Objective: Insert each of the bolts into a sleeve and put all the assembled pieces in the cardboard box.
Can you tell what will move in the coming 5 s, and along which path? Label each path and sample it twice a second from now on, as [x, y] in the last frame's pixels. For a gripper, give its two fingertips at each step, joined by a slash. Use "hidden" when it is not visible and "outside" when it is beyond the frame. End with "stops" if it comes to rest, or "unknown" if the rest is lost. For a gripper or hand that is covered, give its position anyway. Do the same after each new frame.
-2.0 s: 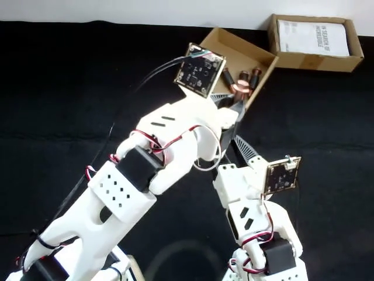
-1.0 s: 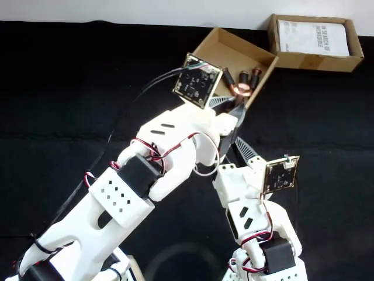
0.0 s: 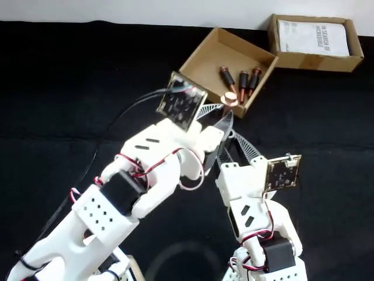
copper bolt: [226, 114] [233, 107] [235, 107] [235, 108] [235, 109] [236, 117] [231, 128] [228, 141] [230, 134] [232, 100] [235, 66]
black sleeve: [228, 139] [230, 140] [230, 140] [230, 140] [230, 140] [230, 140] [229, 140] [228, 139] [230, 132] [233, 96] [235, 61]
left gripper: [223, 105]/[232, 110] [232, 96]/[241, 100] [234, 95]/[243, 99] [234, 96]/[243, 100] [234, 97]/[243, 101] [235, 107]/[244, 111] [229, 118]/[242, 126] [223, 121]/[253, 141] [201, 121]/[233, 143] [162, 132]/[189, 144] [123, 142]/[146, 146]
right gripper: [221, 136]/[235, 133] [223, 137]/[237, 134] [223, 137]/[237, 134] [223, 137]/[237, 134] [223, 137]/[237, 134] [223, 137]/[237, 135] [222, 137]/[236, 134] [220, 136]/[235, 133] [222, 128]/[238, 126] [224, 92]/[241, 91] [227, 57]/[243, 56]

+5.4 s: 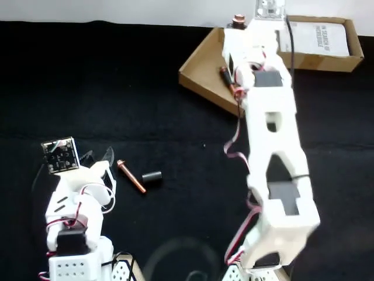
copper bolt: [237, 39] [232, 57] [225, 81] [218, 88] [214, 89] stops
black sleeve: [237, 32] hidden hidden hidden hidden [214, 88] stops
left gripper: [92, 151]/[111, 147] [94, 156]/[112, 152] [95, 160]/[113, 156] [95, 160]/[113, 156] [95, 160]/[113, 156] [68, 172]/[86, 163] [38, 194]/[51, 183] [27, 203]/[38, 191] [23, 206]/[34, 194] stops
right gripper: [228, 28]/[245, 28] [225, 52]/[240, 51] [219, 80]/[232, 76] [199, 93]/[215, 85] [172, 101]/[193, 90] [154, 166]/[166, 150] [149, 183]/[160, 164] [149, 183]/[156, 168] [149, 178]/[154, 165] [150, 164]/[156, 152] [148, 154]/[155, 142]

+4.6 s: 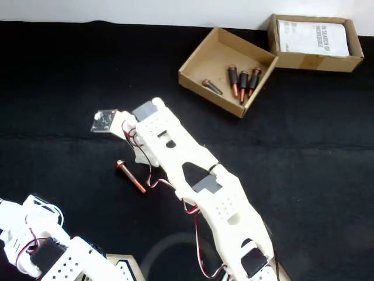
copper bolt: [131, 176] [131, 176] [131, 176] [131, 176] [131, 176] [131, 176] [131, 176] [129, 176] [123, 157] [115, 134] [97, 88]
black sleeve: hidden hidden hidden hidden hidden hidden [245, 147] [250, 161] [245, 166] [239, 167] [223, 150]
left gripper: [23, 206]/[34, 194] [24, 206]/[34, 194] [42, 196]/[57, 186] [67, 188]/[87, 177] [71, 184]/[104, 166] [91, 183]/[128, 166] [103, 182]/[136, 168] [110, 174]/[128, 166] [109, 151]/[122, 146] [106, 124]/[118, 121] [87, 72]/[100, 70]
right gripper: [150, 162]/[156, 150] [148, 152]/[154, 140] [165, 109]/[176, 100] [198, 75]/[212, 70] [209, 63]/[224, 59] [225, 95]/[242, 91] [231, 140]/[252, 135] [237, 162]/[257, 158] [234, 167]/[253, 163] [227, 169]/[246, 164] [213, 150]/[230, 145]

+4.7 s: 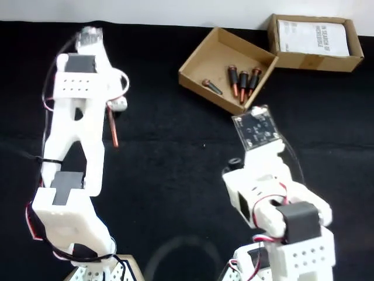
copper bolt: [112, 125] [87, 64] [81, 54] [86, 77] [92, 101] [121, 94] [150, 88] [157, 95] [162, 101] [162, 109] [165, 123]
black sleeve: [236, 168] [215, 139] [192, 127] [169, 128] [146, 129] [155, 130] [164, 131] stops
left gripper: [105, 113]/[117, 111] [75, 44]/[89, 42] [65, 33]/[80, 31] [69, 61]/[85, 59] [72, 90]/[89, 87] [103, 80]/[120, 78] [134, 71]/[151, 70] [143, 78]/[160, 77] [150, 85]/[166, 86] [151, 93]/[167, 96] [155, 108]/[170, 112]
right gripper: [225, 170]/[243, 164] [205, 137]/[221, 132] [182, 125]/[198, 119] [158, 126]/[174, 119] [134, 128]/[151, 119] [144, 129]/[160, 121] [154, 130]/[169, 122] stops

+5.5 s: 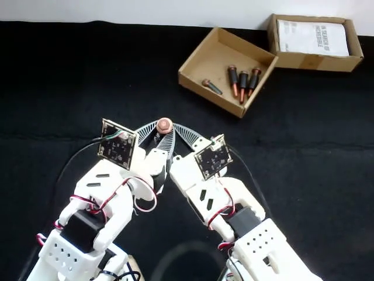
copper bolt: [167, 136] [173, 136] [188, 117] [208, 87] [228, 56] [232, 49] hidden hidden hidden [227, 91] [227, 91]
black sleeve: [166, 132] [172, 133] hidden hidden hidden hidden hidden hidden hidden [226, 90] [226, 90]
left gripper: [158, 122]/[173, 128] [147, 114]/[180, 123] [130, 117]/[169, 123] [109, 127]/[145, 127] [88, 137]/[122, 130] [82, 140]/[108, 133] [92, 152]/[96, 152] stops
right gripper: [157, 131]/[172, 124] [162, 128]/[179, 122] [177, 110]/[195, 105] [198, 81]/[215, 77] [220, 52]/[236, 50] [224, 47]/[240, 44] [230, 74]/[244, 71] [223, 93]/[236, 87] [230, 80]/[246, 74] [242, 73]/[260, 68] [267, 103]/[286, 104]

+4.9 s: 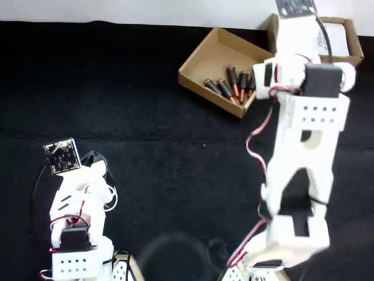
left gripper: [92, 152]/[96, 152] [93, 159]/[98, 159] [93, 180]/[98, 180] [92, 192]/[96, 192] stops
right gripper: [264, 88]/[283, 88] [280, 160]/[297, 164] [260, 200]/[273, 203] [245, 208]/[257, 209] [239, 184]/[251, 183] [246, 192]/[256, 187] [252, 198]/[263, 189] [271, 166]/[305, 152] [287, 155]/[348, 138] [266, 184]/[316, 172] [261, 183]/[304, 170]

